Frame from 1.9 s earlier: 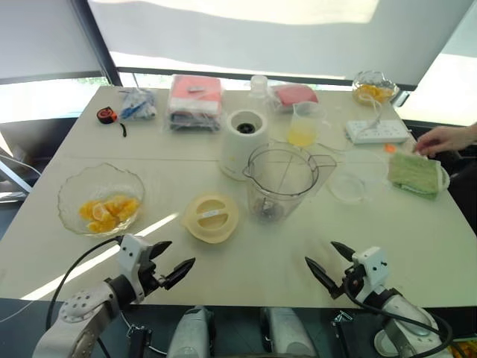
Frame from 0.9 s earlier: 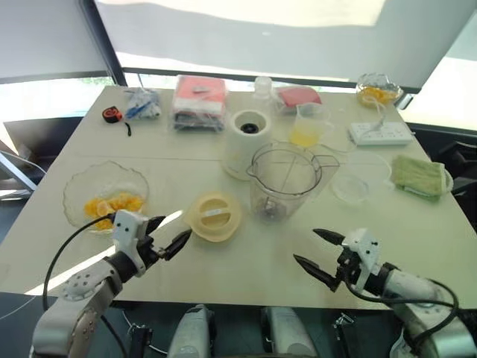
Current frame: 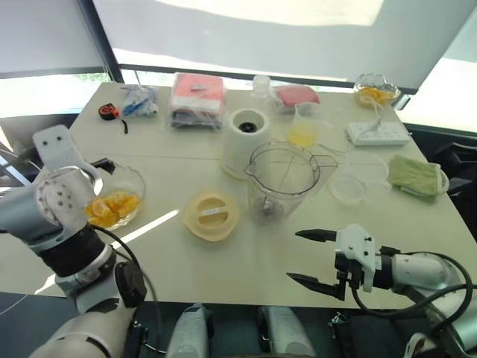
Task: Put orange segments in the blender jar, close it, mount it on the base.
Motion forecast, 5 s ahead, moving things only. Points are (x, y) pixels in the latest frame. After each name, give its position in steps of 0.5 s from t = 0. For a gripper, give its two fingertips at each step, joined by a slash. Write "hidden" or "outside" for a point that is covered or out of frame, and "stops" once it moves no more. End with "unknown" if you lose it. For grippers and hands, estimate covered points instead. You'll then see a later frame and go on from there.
left gripper: (89, 175)/(114, 170) (85, 187)/(113, 185) (97, 188)/(128, 185) (107, 190)/(137, 189) (112, 192)/(140, 193) (117, 193)/(135, 196) (112, 188)/(123, 191) (102, 186)/(121, 186) (105, 190)/(127, 191) (116, 193)/(131, 196) (118, 189)/(129, 192)
right gripper: (286, 273)/(294, 233) (286, 277)/(294, 237) (283, 276)/(293, 237) (280, 273)/(292, 235) (279, 253)/(295, 220) (278, 239)/(298, 209) (277, 239)/(297, 209) (277, 241)/(296, 211) (278, 243)/(297, 213) stops

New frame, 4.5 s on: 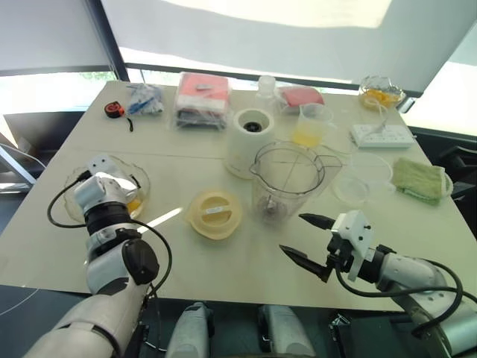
peeled orange segments: (124, 197) (123, 192) (105, 102) (204, 124) (285, 140) (287, 146) (277, 198) (275, 211) (274, 211) (272, 210) (270, 209)
clear plastic measuring cup: (362, 180) (360, 178) (369, 183) (365, 179) (362, 177) (362, 177) (362, 177) (362, 177) (361, 176) (358, 175) (355, 172)
left gripper: (116, 193)/(131, 196) (118, 189)/(129, 192) (111, 98)/(119, 109) (208, 123)/(215, 134) (288, 144)/(297, 158) (295, 141)/(292, 169) (299, 126)/(297, 156) (256, 121)/(264, 149) (224, 142)/(237, 171) (221, 157)/(234, 186) (225, 157)/(238, 185)
right gripper: (279, 245)/(298, 215) (279, 244)/(299, 214) (307, 220)/(332, 200) (313, 220)/(343, 206) (314, 219)/(347, 208) (314, 217)/(347, 206) (318, 214)/(352, 205) (343, 205)/(381, 203) (366, 193)/(405, 196) (373, 186)/(413, 189) (372, 186)/(411, 188)

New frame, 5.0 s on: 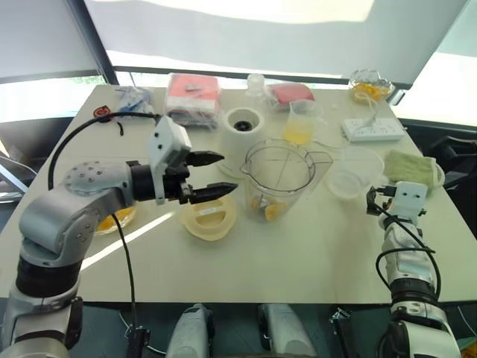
clear plastic measuring cup: (355, 172) (353, 170) (355, 175) (358, 160) (358, 115) (334, 104) (315, 109) (315, 109) (315, 108) (352, 96) (401, 130)
left gripper: (225, 157)/(238, 185) (224, 176)/(236, 204) (223, 182)/(236, 209) (214, 175)/(227, 202) (209, 172)/(221, 198) (206, 173)/(218, 199) (206, 175)/(219, 200) (208, 174)/(220, 200) (209, 173)/(222, 199) stops
right gripper: (372, 186)/(411, 188) (365, 181)/(399, 181) (372, 181)/(391, 182) (381, 162)/(391, 163) (386, 106)/(395, 104) (363, 84)/(370, 78) (341, 83)/(344, 74) (338, 75)/(337, 63) (338, 73)/(337, 58) (378, 93)/(385, 88) (423, 136)/(433, 137)

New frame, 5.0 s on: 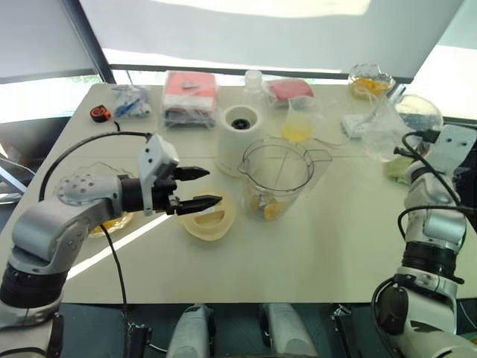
peeled orange segments: (269, 209) (268, 208) (267, 208) (267, 208) (267, 208) (269, 208) (273, 209) (276, 210) (276, 211) (277, 211) (280, 212)
clear plastic measuring cup: (401, 130) (374, 153) (354, 167) (346, 169) (344, 173) (347, 175) (353, 178) (356, 180) (356, 180) (358, 180) (363, 183)
cream blender lid: (207, 216) (206, 216) (205, 216) (205, 216) (205, 216) (206, 216) (211, 215) (214, 214) (213, 217) (190, 152) (260, 101)
clear blender jar: (277, 179) (275, 179) (274, 178) (274, 178) (274, 178) (277, 179) (283, 180) (287, 181) (286, 181) (288, 182) (293, 183)
left gripper: (210, 172)/(223, 198) (211, 173)/(224, 199) (213, 175)/(226, 200) (209, 175)/(222, 199) (193, 162)/(205, 186) (190, 175)/(198, 199) (207, 193)/(211, 216) (217, 201)/(219, 223) (217, 205)/(220, 220) (193, 142)/(196, 153) (264, 86)/(266, 103)
right gripper: (423, 136)/(433, 137) (394, 156)/(404, 157) (370, 172)/(387, 173) (358, 181)/(388, 181) (353, 188)/(390, 188) (346, 197)/(385, 196) (331, 250)/(361, 234) (318, 251)/(344, 228) (312, 239)/(336, 215) (311, 237)/(335, 216) (306, 223)/(334, 207)

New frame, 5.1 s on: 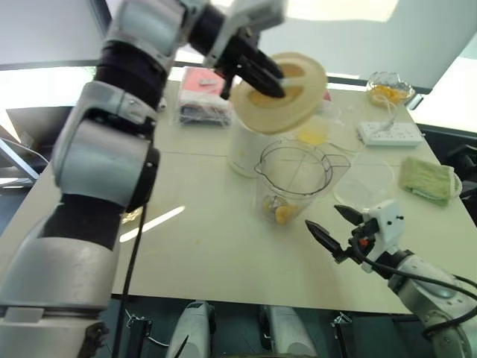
clear plastic measuring cup: (364, 183) (360, 181) (360, 181) (358, 181) (353, 182) (353, 182) (353, 182) (354, 182) (349, 181) stops
cream blender lid: (279, 93) (305, 133) (296, 152) (300, 160) (293, 164) (285, 153) (279, 166) (284, 167) (280, 169) stops
clear blender jar: (294, 183) (290, 182) (291, 182) (289, 182) (286, 184) (283, 179) (281, 184) (285, 184) (281, 185) stops
left gripper: (284, 78)/(285, 95) (314, 120)/(313, 135) (306, 143)/(305, 153) (310, 150)/(309, 160) (303, 154)/(302, 163) (294, 144)/(292, 153) (288, 156)/(287, 165) (293, 159)/(291, 167) (289, 160)/(288, 168) stops
right gripper: (305, 220)/(334, 205) (297, 217)/(328, 207) (293, 212)/(326, 203) (293, 211)/(324, 202) (294, 213)/(325, 204) (291, 213)/(321, 203) (301, 203)/(332, 195) (312, 188)/(344, 182) (310, 182)/(341, 175) (310, 183)/(338, 174) (310, 184)/(335, 173)

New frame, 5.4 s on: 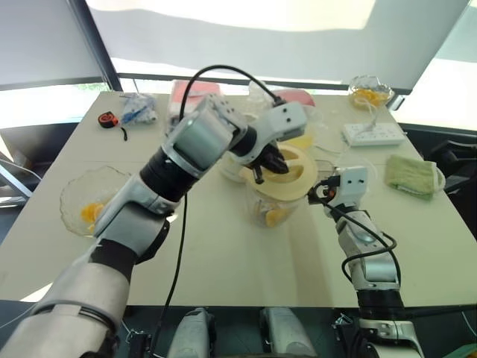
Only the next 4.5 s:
cream blender lid: (280, 172) (279, 173) (279, 173) (278, 173) (276, 173) (276, 168) (277, 164) (282, 153) (287, 135) (285, 152)
left gripper: (285, 162)/(288, 172) (285, 163)/(288, 173) (285, 162)/(288, 173) (283, 161)/(285, 173) (279, 160)/(282, 172) (282, 156)/(283, 168) (284, 151)/(284, 164) (289, 140)/(290, 154) (294, 123)/(296, 137) (293, 139)/(294, 152)
right gripper: (310, 186)/(333, 173) (310, 185)/(332, 173) (311, 179)/(324, 172) (310, 175)/(317, 171) (308, 175)/(315, 171) (310, 173)/(317, 168) (313, 171)/(320, 166) stops

